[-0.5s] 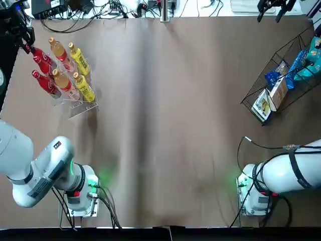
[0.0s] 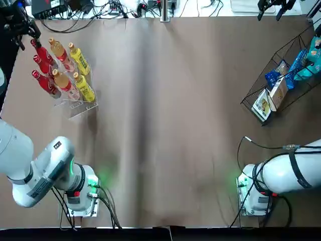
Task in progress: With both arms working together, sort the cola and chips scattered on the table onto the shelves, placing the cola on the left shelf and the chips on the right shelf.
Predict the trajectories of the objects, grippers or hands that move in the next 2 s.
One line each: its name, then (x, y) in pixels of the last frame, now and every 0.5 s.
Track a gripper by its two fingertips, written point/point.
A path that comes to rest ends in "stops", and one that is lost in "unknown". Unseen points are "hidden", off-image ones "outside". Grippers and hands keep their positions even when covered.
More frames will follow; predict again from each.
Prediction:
left gripper: (24, 50)/(40, 46) (29, 29)/(48, 29) (37, 21)/(56, 22) (52, 20)/(70, 22) outside

